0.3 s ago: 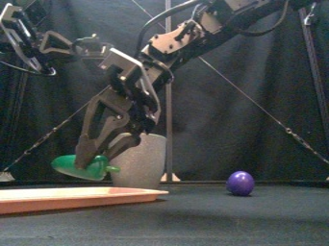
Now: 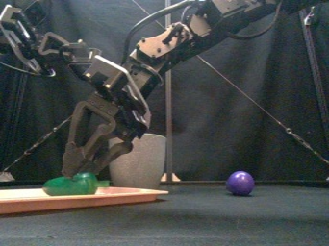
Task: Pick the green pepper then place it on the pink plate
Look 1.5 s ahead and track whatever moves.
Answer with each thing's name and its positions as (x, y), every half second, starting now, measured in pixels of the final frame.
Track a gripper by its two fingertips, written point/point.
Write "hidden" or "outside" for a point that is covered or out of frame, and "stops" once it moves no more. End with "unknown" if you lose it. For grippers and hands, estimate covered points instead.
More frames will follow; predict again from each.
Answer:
green pepper: (72, 185) (79, 185) stops
left gripper: (88, 55)/(87, 58) (86, 59)/(85, 61) (85, 63)/(84, 65) (84, 67)/(83, 69)
right gripper: (66, 177)/(83, 178) (93, 142)/(105, 148) (133, 102)/(139, 113) (174, 63)/(172, 78)

